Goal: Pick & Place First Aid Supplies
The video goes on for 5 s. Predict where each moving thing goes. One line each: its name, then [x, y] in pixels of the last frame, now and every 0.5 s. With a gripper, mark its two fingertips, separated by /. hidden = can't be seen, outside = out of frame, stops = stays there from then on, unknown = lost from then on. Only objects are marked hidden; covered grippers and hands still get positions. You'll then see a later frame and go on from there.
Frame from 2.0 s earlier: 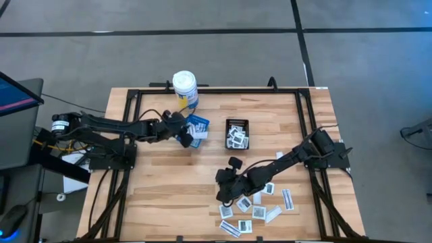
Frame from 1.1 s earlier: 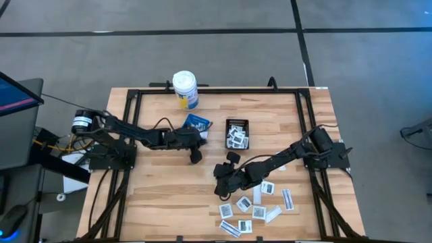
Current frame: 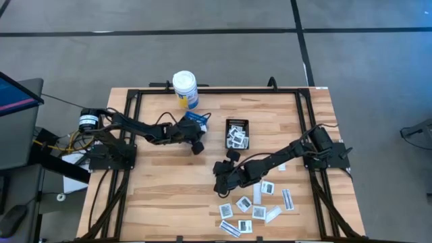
square white wipe packet: [225, 211] [225, 211] [225, 211] [225, 211] [225, 211] [225, 211] [225, 211] [226, 210] [226, 209] [225, 203] [223, 198]
robot's left gripper: [205, 133]/[205, 133] [205, 130]/[205, 130] [198, 123]/[199, 123] [203, 126]/[203, 127] [204, 134]/[204, 134] [204, 131]/[204, 131] [204, 131]/[204, 131] [203, 131]/[203, 131] [205, 151]/[205, 151] [205, 155]/[205, 155] [204, 155]/[204, 156]
robot's right gripper: [216, 170]/[217, 166] [216, 169]/[217, 166] [217, 171]/[219, 168] [220, 191]/[220, 188] [226, 205]/[226, 202] [227, 210]/[227, 206] [229, 206]/[229, 203] [228, 200]/[228, 200] [224, 207]/[224, 206] [225, 211]/[224, 203] [224, 203]/[223, 193]

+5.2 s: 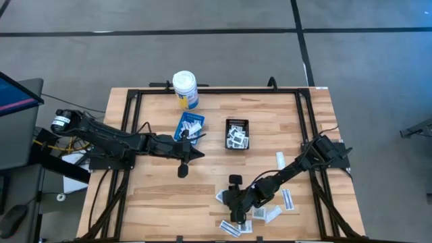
square white wipe packet: [223, 196] [224, 193] [233, 143] [237, 136] stops
square white wipe packet: hidden hidden [267, 188] [267, 188] [267, 188] [267, 188] [267, 188] [264, 187] [259, 185] [258, 184] [255, 177]
robot's right gripper: [224, 199]/[225, 193] [225, 194]/[225, 193] [234, 148]/[235, 146] [235, 156]/[237, 150] [264, 177]/[267, 171] [270, 187]/[273, 183] [266, 185]/[268, 181] [260, 183]/[260, 183] [262, 183]/[264, 181] [258, 185]/[265, 178] [258, 179]/[259, 178]

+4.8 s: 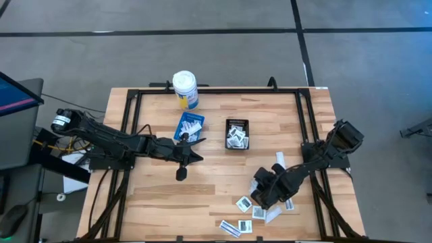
square white wipe packet: [258, 184] [252, 168] hidden [241, 134] stops
robot's right gripper: [259, 183]/[262, 179] [253, 166]/[253, 166] [244, 137]/[246, 136] [242, 140]/[246, 135] [272, 152]/[277, 148] [275, 157]/[281, 155] [276, 157]/[279, 155] [270, 155]/[271, 155] [277, 160]/[281, 157] [277, 155]/[285, 151] [273, 155]/[281, 152]

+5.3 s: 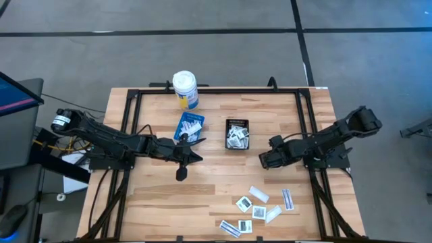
long wrapped bandage: hidden hidden [241, 150] [234, 148] [225, 145] [224, 143] [223, 144] [222, 151] [221, 158] [220, 162] [219, 162]
robot's left gripper: [202, 159]/[202, 159] [202, 159]/[202, 159] [202, 161]/[202, 161] [213, 163]/[213, 166] [219, 149]/[219, 156] [223, 145]/[224, 151] [225, 147]/[225, 149] [225, 150]/[225, 151] [224, 160]/[224, 160] [222, 168]/[222, 168] [222, 167]/[222, 167]
robot's right gripper: [272, 155]/[277, 153] [272, 151]/[272, 151] [250, 147]/[250, 147] [227, 142]/[227, 142] [222, 140]/[222, 139] [220, 138]/[220, 138] [219, 141]/[219, 141] [218, 144]/[220, 140] [220, 151]/[226, 140] [220, 168]/[222, 158] [215, 162]/[217, 157]

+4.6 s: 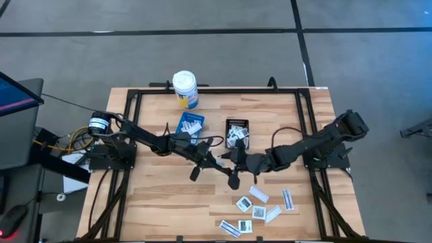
long wrapped bandage: [219, 162] [219, 162] [219, 162] [220, 162] [220, 162] [220, 162] [220, 162] [222, 160] [215, 147] [196, 126] [194, 126]
robot's left gripper: [222, 168]/[222, 168] [222, 167]/[222, 167] [222, 167]/[222, 167] [222, 167]/[222, 168] [222, 167]/[222, 167] [222, 167]/[221, 168] [222, 167]/[222, 168] [222, 167]/[221, 167] [219, 151]/[219, 151] [193, 127]/[194, 128] [195, 128]/[196, 130]
robot's right gripper: [216, 168]/[218, 158] [216, 161]/[216, 158] [215, 159]/[216, 158] [215, 160]/[216, 158] [215, 160]/[215, 158] [214, 159]/[214, 159] [214, 159]/[214, 159] [215, 162]/[215, 161] [225, 156]/[227, 152] [226, 160]/[228, 156] [226, 160]/[228, 157]

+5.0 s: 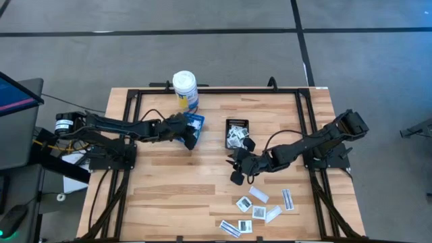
long wrapped bandage: [259, 194] [259, 194] hidden hidden hidden hidden [224, 153] [216, 152] [213, 150] [213, 151] [213, 153]
robot's left gripper: [195, 128]/[196, 130] [209, 142]/[209, 145] [211, 132]/[211, 135] [211, 129]/[211, 131] [211, 134]/[211, 136] [210, 142]/[210, 145] [208, 150]/[208, 152] stops
robot's right gripper: [226, 160]/[228, 157] [227, 172]/[229, 168] [238, 184]/[240, 180] [251, 188]/[253, 185] [250, 182]/[250, 182] [234, 173]/[234, 173] [223, 149]/[223, 149] [211, 145]/[211, 145] [210, 143]/[210, 143] [209, 145]/[209, 145] [212, 154]/[213, 153]

